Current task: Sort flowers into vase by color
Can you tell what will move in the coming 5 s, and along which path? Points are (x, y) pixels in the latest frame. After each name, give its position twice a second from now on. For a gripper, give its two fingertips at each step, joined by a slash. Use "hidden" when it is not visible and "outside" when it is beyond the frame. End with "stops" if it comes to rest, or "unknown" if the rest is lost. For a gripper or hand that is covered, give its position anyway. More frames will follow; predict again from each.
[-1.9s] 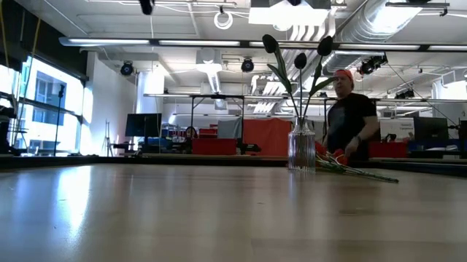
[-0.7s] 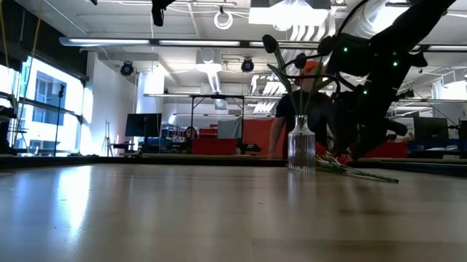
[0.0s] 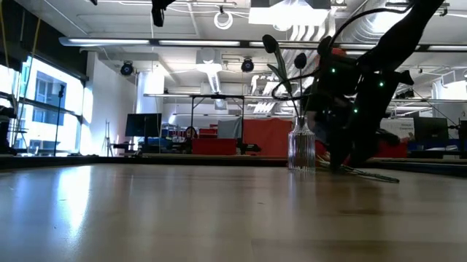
red flower bunch with green stems: (341, 162) (347, 153) (363, 148) (383, 92) hidden hidden hidden hidden hidden hidden hidden
robot's right gripper: (331, 170)/(346, 171) (360, 163)/(360, 163) (415, 140)/(415, 140) outside outside outside outside outside outside outside outside

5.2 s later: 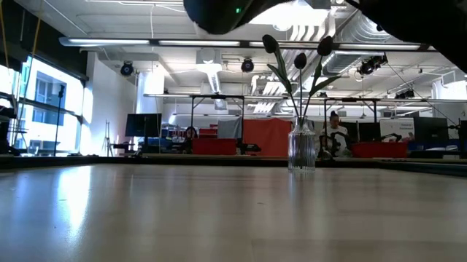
robot's right gripper: outside outside outside outside outside outside outside outside/(287, 16) (343, 10)/(343, 24) (394, 28)/(384, 50) outside/(329, 6)

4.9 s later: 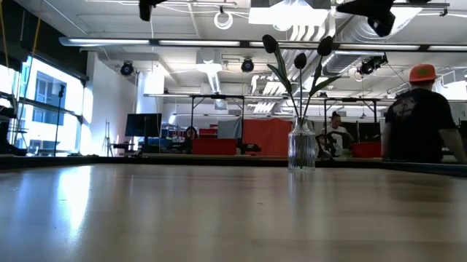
robot's left gripper: outside outside (120, 25)/(120, 25) (120, 44)/(120, 44) (120, 45)/(120, 45) (120, 45)/(120, 45) (120, 47)/(120, 47) (120, 60)/(120, 60) stops
robot's right gripper: outside/(340, 10) outside outside outside (369, 13)/(369, 13) (374, 67)/(374, 67) (388, 52)/(388, 52) (378, 41)/(378, 41) (376, 46)/(376, 46) stops

